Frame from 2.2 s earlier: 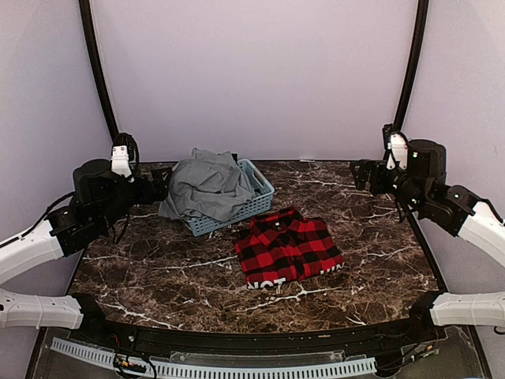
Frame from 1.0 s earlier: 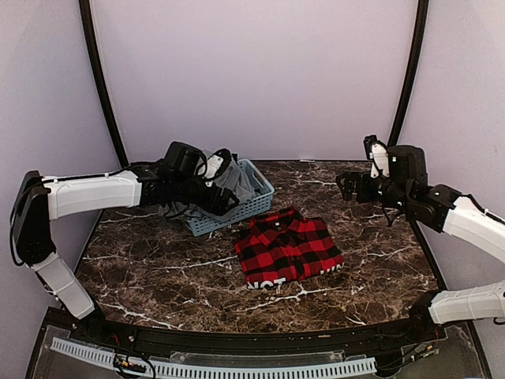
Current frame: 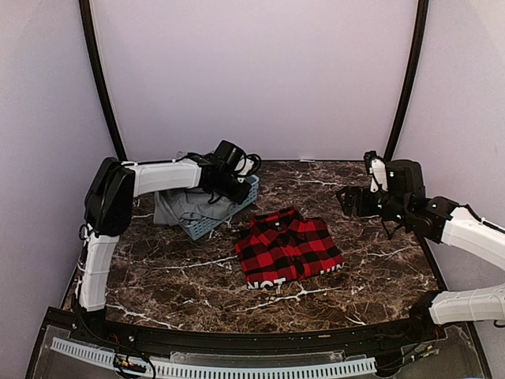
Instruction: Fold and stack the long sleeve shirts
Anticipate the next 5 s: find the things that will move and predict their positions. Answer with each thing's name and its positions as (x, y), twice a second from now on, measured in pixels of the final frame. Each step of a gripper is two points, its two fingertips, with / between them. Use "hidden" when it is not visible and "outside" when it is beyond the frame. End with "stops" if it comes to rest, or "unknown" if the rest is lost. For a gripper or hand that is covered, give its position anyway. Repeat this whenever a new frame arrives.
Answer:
light blue plastic basket: (211, 200) (184, 198) (157, 196) (135, 195) stops
gray long sleeve shirt: (195, 192) (173, 191) (150, 191) (132, 190) (132, 190) (132, 190) (132, 190) (132, 190) (132, 190) (135, 190) (171, 201)
red and black plaid shirt: (288, 249) (288, 249) (288, 249) (290, 247) (307, 232) (342, 197) (354, 188) stops
robot's left gripper: (242, 194)/(245, 195) (169, 183)/(171, 183) (162, 171)/(166, 171) (154, 158)/(176, 154) (157, 130)/(182, 126) (148, 151)/(173, 146) (138, 167)/(166, 162) (103, 186)/(132, 181) (92, 197)/(112, 192) (113, 181)/(114, 180) (150, 57)/(150, 56)
robot's right gripper: (337, 193)/(366, 192) (332, 198)/(360, 196) (312, 224)/(339, 219) (261, 258)/(286, 244) (288, 243)/(312, 235) (321, 199)/(343, 195) (336, 191)/(358, 186) (307, 179)/(330, 173) (300, 197)/(322, 190) (297, 207)/(319, 199) (303, 193)/(326, 187)

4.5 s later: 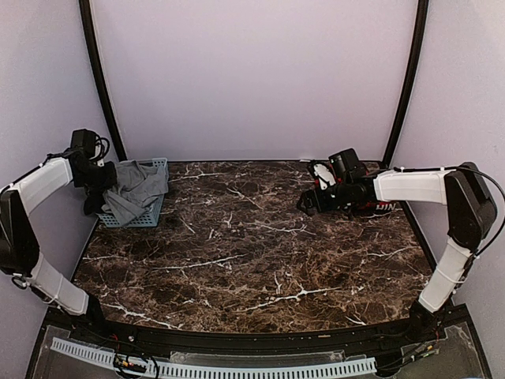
gray long sleeve shirt: (133, 189) (169, 200) (218, 234) (247, 264) (248, 263) (247, 263) (247, 263) (247, 263) (246, 262) (233, 253) (215, 242)
robot's left gripper: (113, 182)/(113, 182) (144, 65)/(144, 64) (288, 173)/(290, 173) (274, 217)/(290, 224) (266, 255)/(283, 277) (262, 244)/(278, 268) (276, 219)/(291, 251) (296, 229)/(306, 258) (290, 233)/(299, 251) (269, 220)/(270, 221) (220, 170)/(221, 171)
robot's right gripper: (297, 206)/(319, 199) (302, 194)/(325, 188) (314, 192)/(341, 187) (323, 213)/(350, 209) (322, 248)/(347, 244) (327, 254)/(335, 252) (330, 228)/(330, 228) (328, 240)/(344, 236) (330, 255)/(330, 255) (295, 269)/(295, 269) (241, 272)/(254, 257)

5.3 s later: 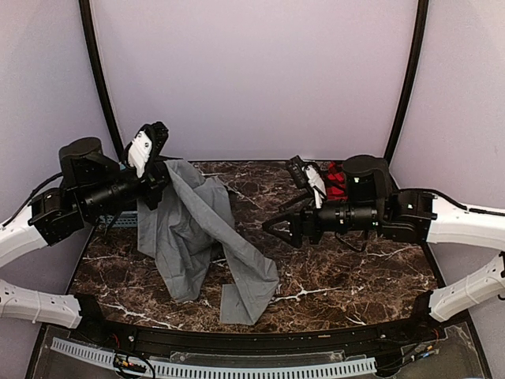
gray long sleeve shirt: (200, 235) (150, 192) (212, 176) (231, 184) (224, 222) (218, 242) (216, 243) (216, 243) (217, 243) (235, 247) (251, 253)
robot's left gripper: (183, 161)/(184, 162) (148, 108)/(149, 108) (245, 80)/(246, 80) (237, 76)/(238, 77) (201, 170)/(202, 171) (188, 174)/(189, 174) (183, 178)/(184, 179) (183, 178)/(183, 178) (181, 177)/(182, 178) (187, 185)/(188, 186) (198, 209)/(206, 211)
robot's right gripper: (263, 228)/(278, 211) (268, 217)/(289, 210) (263, 217)/(281, 207) (267, 225)/(285, 213) (286, 241)/(304, 228) (294, 242)/(316, 232) (295, 245)/(315, 229) (297, 246)/(313, 227) (298, 235)/(304, 227) (325, 220)/(326, 220) (357, 210)/(357, 210)

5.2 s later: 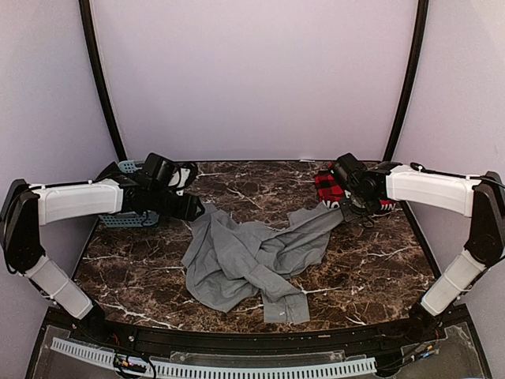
gray long sleeve shirt: (256, 256) (256, 256) (255, 256) (259, 240) (274, 174) (262, 166) (250, 158) (246, 152) (259, 131) (272, 110) (239, 149)
robot's left gripper: (189, 208)/(204, 211) (200, 218)/(217, 213) (216, 229)/(224, 226) (212, 195)/(213, 195) (174, 90)/(175, 90) (128, 51)/(128, 51) (81, 27)/(81, 27) (82, 24)/(82, 24) (174, 63)/(175, 62) (155, 38)/(156, 37) (60, 25)/(59, 25)
robot's right gripper: (357, 210)/(358, 209) (356, 217)/(356, 217) (354, 217)/(354, 216) (360, 198)/(360, 198) (377, 103)/(377, 103) (376, 97)/(377, 97) (409, 75)/(409, 75) (405, 76)/(405, 76) (361, 83)/(361, 83) (379, 59)/(380, 59) (409, 62)/(408, 62)

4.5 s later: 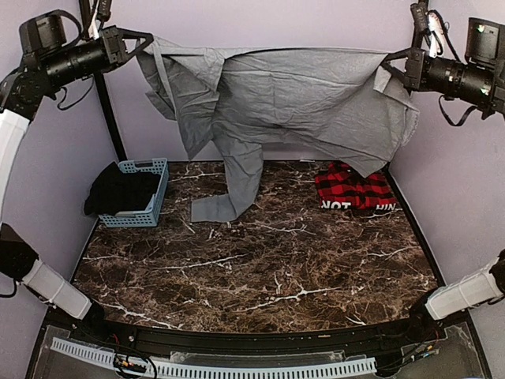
gray long sleeve shirt: (273, 109) (236, 152) (237, 199) (260, 239) (258, 240) (258, 239) (258, 239) (258, 239) (258, 239) (257, 237) (257, 233)
robot's left gripper: (151, 38)/(151, 37) (58, 24)/(57, 24) (146, 40)/(147, 39) (193, 172)/(194, 172) (197, 160)/(198, 160) (187, 162)/(197, 159) (181, 172)/(198, 165) (179, 200)/(200, 200) (181, 211)/(191, 212) (201, 186)/(202, 186) (195, 133)/(196, 132)
robot's right gripper: (380, 60)/(381, 60) (410, 62)/(409, 62) (382, 70)/(383, 70) (332, 182)/(332, 182) (326, 169)/(330, 167) (344, 163)/(356, 158) (323, 176)/(339, 172) (313, 198)/(328, 194) (312, 205)/(327, 201) (311, 205)/(326, 201) (313, 212)/(328, 208)

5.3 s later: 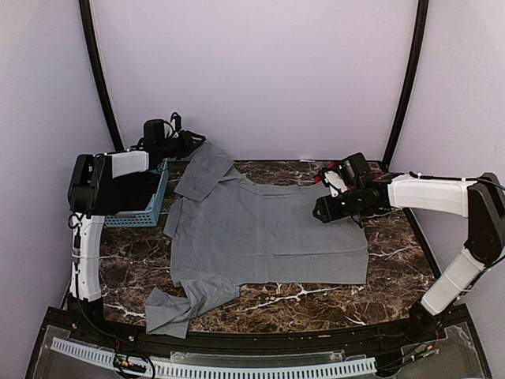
robot's left gripper: (201, 143)/(205, 139) (191, 152)/(203, 145) (187, 195)/(204, 193) (181, 272)/(199, 273) (181, 302)/(201, 305) (204, 293)/(205, 293) (188, 251)/(189, 251) (197, 236)/(198, 236) (201, 230)/(202, 229) (199, 228)/(200, 228) (190, 242)/(190, 242)
robot's right gripper: (313, 214)/(329, 210) (311, 217)/(327, 212) (298, 245)/(314, 238) (294, 250)/(312, 243) (295, 249)/(313, 243) (304, 251)/(323, 244) (322, 266)/(342, 259) (314, 281)/(334, 270) (310, 282)/(330, 268) (329, 274)/(337, 269) (335, 279)/(335, 279)

